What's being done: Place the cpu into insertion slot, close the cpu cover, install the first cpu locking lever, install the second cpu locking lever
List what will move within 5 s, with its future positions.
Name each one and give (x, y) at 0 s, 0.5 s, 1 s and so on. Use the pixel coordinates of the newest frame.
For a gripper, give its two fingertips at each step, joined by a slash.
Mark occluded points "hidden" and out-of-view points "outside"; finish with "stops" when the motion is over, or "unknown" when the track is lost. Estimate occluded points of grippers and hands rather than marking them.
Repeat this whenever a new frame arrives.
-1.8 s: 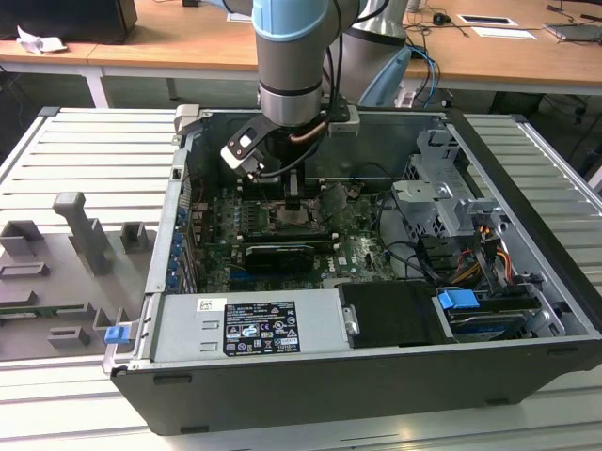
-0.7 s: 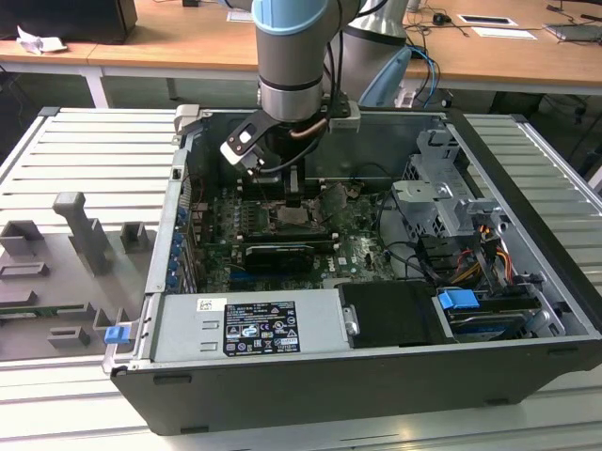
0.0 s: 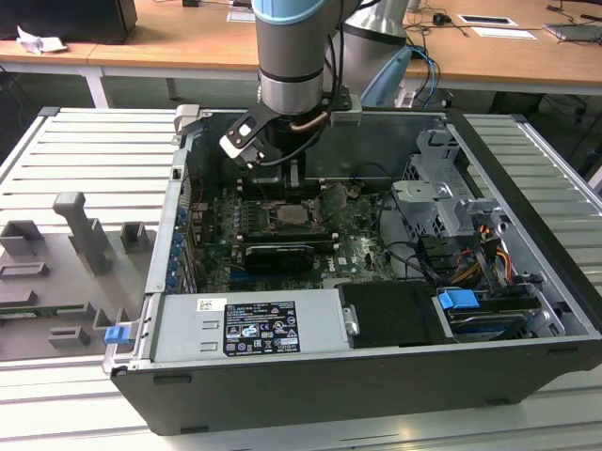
gripper: (294, 205)/(294, 205) (294, 203)/(294, 202) (294, 200)/(294, 200) (294, 198)/(294, 197) (296, 198)/(296, 197) (303, 198)/(303, 197) (306, 198)/(306, 197) (308, 198)/(308, 197) stops

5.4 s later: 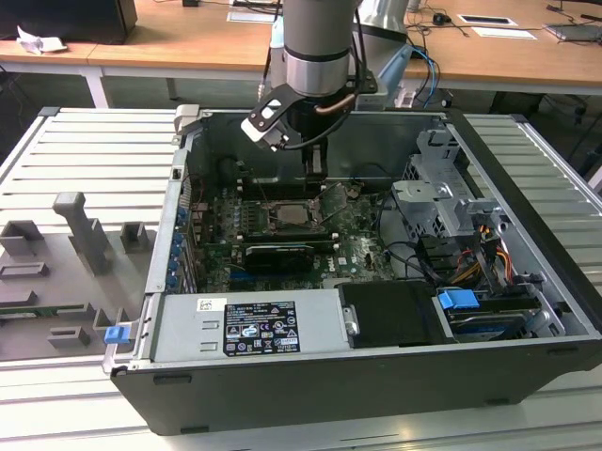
gripper: (312, 194)/(312, 194) (317, 194)/(317, 194) (321, 192)/(321, 192) (327, 192)/(327, 191) (332, 192)/(332, 191) (339, 192)/(339, 192) (343, 192)/(343, 192) (352, 192)/(352, 191) (357, 192)/(357, 191) stops

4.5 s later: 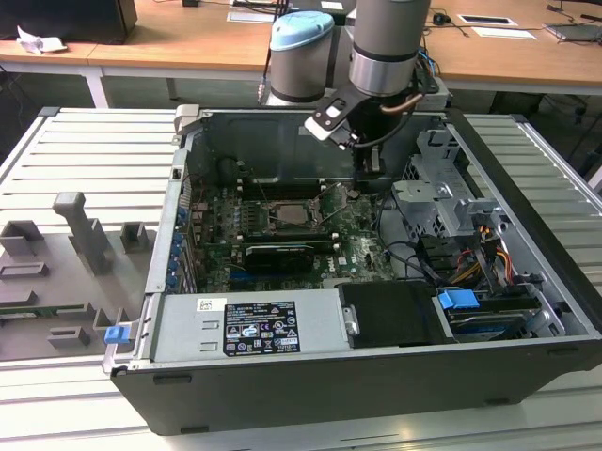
metal CPU socket cover: (332, 202) (332, 202) (332, 202) (332, 202) (328, 201) (323, 200) (319, 200) (316, 199) (315, 199) (311, 201) (298, 212)
gripper: (359, 192)/(359, 191) (361, 192)/(361, 192) (360, 197)/(360, 197) (358, 200)/(358, 200) (347, 201)/(347, 200) (334, 201)/(334, 201) (331, 201)/(331, 201) (329, 201)/(329, 201) (327, 201)/(327, 201) stops

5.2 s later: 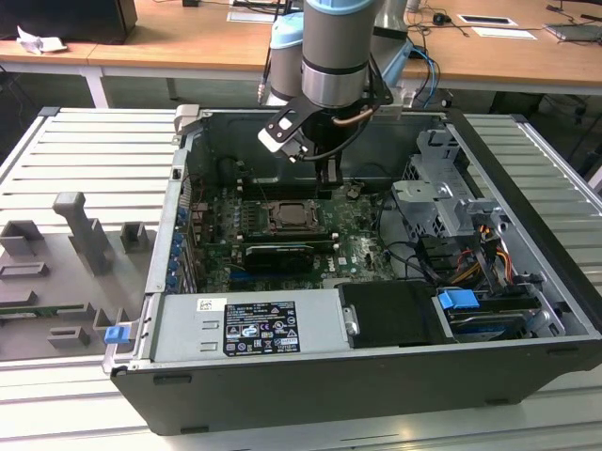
gripper: (323, 201)/(323, 201) (320, 201)/(320, 201) (316, 202)/(316, 201) (310, 202)/(309, 202) (306, 202)/(306, 202) (300, 202)/(300, 202) (295, 202)/(295, 202) (296, 198)/(296, 198) (295, 196)/(295, 196) stops

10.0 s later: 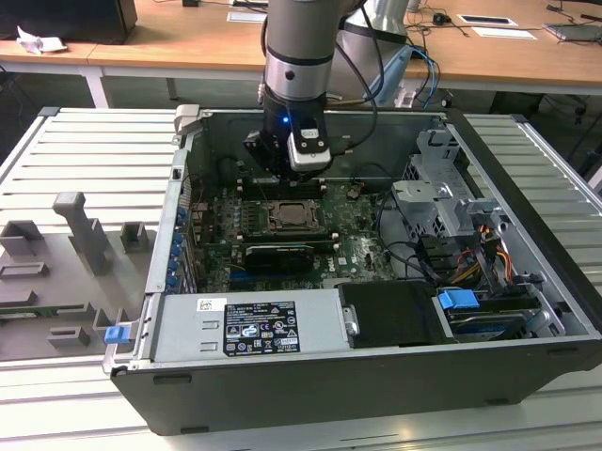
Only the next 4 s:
gripper: (285, 199)/(284, 199) (288, 200)/(287, 200) (288, 201)/(288, 201) (288, 201)/(287, 201) (287, 201)/(287, 201) (281, 202)/(281, 202) (268, 202)/(267, 202) (256, 201)/(255, 201) (252, 196)/(252, 196)

